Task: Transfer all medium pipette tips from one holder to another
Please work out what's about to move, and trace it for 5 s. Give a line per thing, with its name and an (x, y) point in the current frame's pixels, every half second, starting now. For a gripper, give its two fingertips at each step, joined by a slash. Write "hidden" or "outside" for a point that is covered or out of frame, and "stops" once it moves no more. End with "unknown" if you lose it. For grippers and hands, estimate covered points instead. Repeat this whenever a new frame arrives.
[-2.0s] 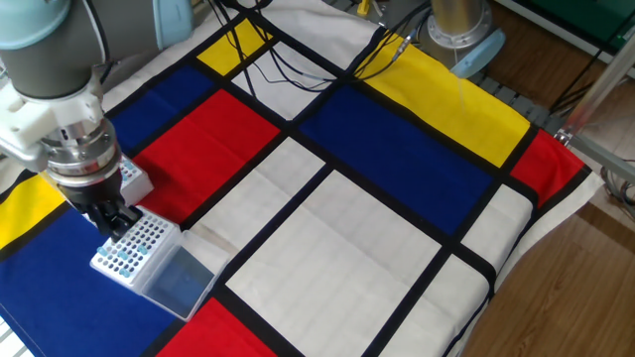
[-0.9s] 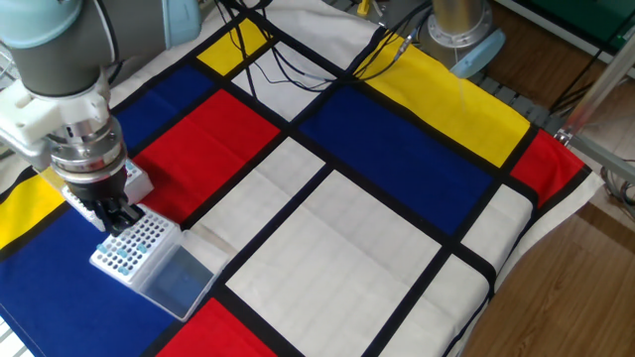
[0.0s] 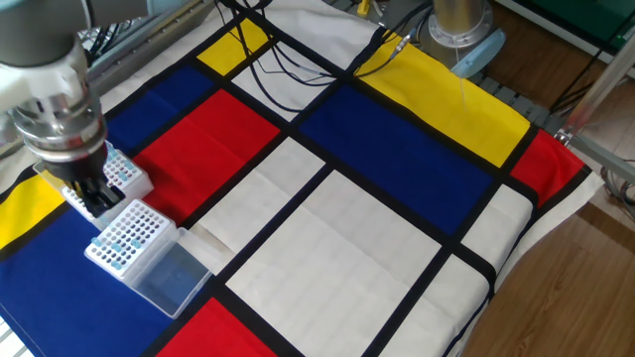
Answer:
light blue pipette tip: (103, 224) (94, 211) (82, 185) (81, 167) (84, 161) (85, 161) (87, 162) (91, 166) (98, 170) stops
gripper: (100, 211)/(99, 210) (90, 198)/(89, 198) (76, 175)/(75, 174) (73, 156)/(72, 156) (78, 149)/(77, 149) (81, 150)/(80, 149) (82, 152)/(82, 152) (84, 156)/(84, 156) (96, 158)/(86, 154) (99, 163)/(86, 158) (103, 186)/(92, 181)

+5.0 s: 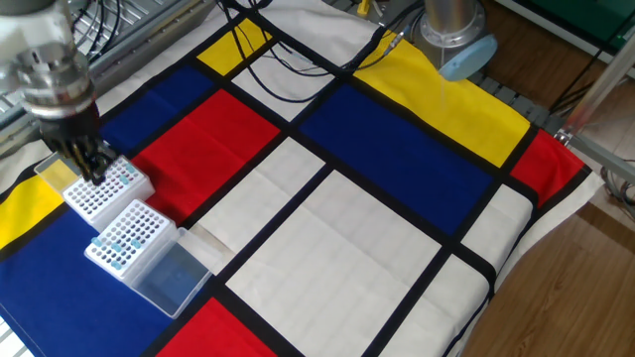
gripper: (102, 182)/(91, 177) (112, 210)/(102, 204) (123, 238)/(111, 230) (129, 253)/(117, 244) (131, 256)/(119, 248) (133, 255)/(122, 247) (135, 251)/(124, 243) (136, 248)/(127, 241) (138, 248)/(129, 241) stops

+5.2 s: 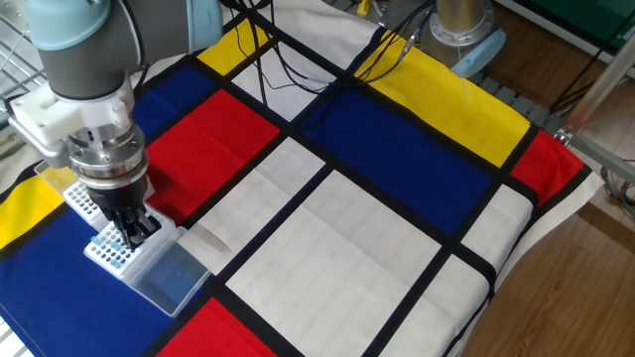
light blue pipette tip: (136, 248) (133, 246) (129, 245) (122, 242) (113, 235) (102, 216) (92, 195) (87, 176) (83, 166) (81, 166) (79, 169)
light blue pipette tip: (96, 241) (95, 238) (93, 234) (90, 233) stops
gripper: (138, 243)/(134, 239) (137, 238)/(136, 237) (129, 235)/(129, 234) (119, 231)/(119, 230) (108, 221)/(108, 220) (99, 208)/(99, 207) (85, 179)/(84, 178) (80, 161)/(79, 161) (77, 153)/(76, 153) (74, 156)/(73, 155) (73, 159)/(72, 159)

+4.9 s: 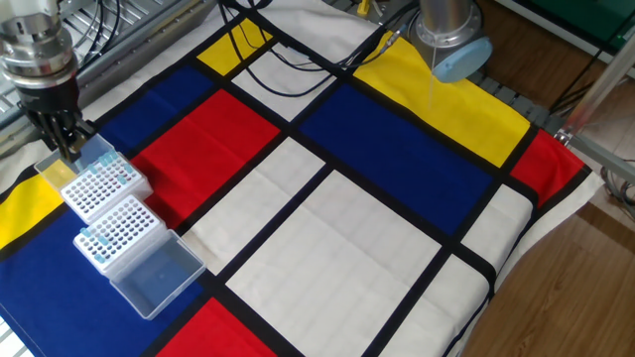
gripper: (74, 158)/(73, 157) (74, 162)/(73, 161) (82, 166)/(77, 164) (92, 166)/(79, 161) (94, 175)/(82, 170) (103, 196)/(88, 189) (102, 214)/(86, 208) (97, 228)/(80, 222) (93, 236)/(77, 229) (98, 235)/(83, 229) (99, 231)/(85, 225)

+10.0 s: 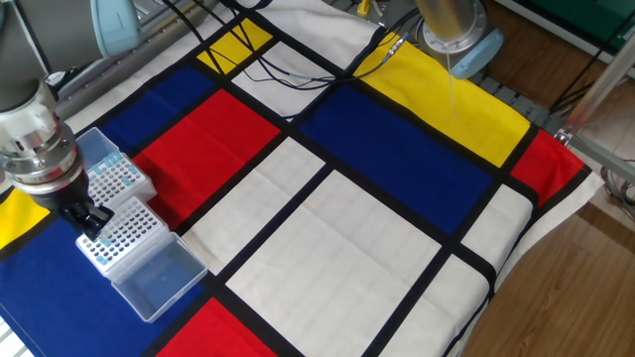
light blue pipette tip: (89, 235) (91, 238) (90, 233) (89, 229) (85, 222) (79, 212) (86, 204) (97, 195) (106, 189) (109, 186) (111, 185)
gripper: (97, 237)/(84, 231) (94, 236)/(88, 232) (90, 233)/(89, 233) (84, 224)/(83, 224) (78, 210)/(77, 210) (73, 201)/(72, 201) (79, 193)/(78, 193) (91, 186)/(90, 185) (100, 179)/(99, 179) (105, 175)/(104, 174) (107, 173)/(106, 173)

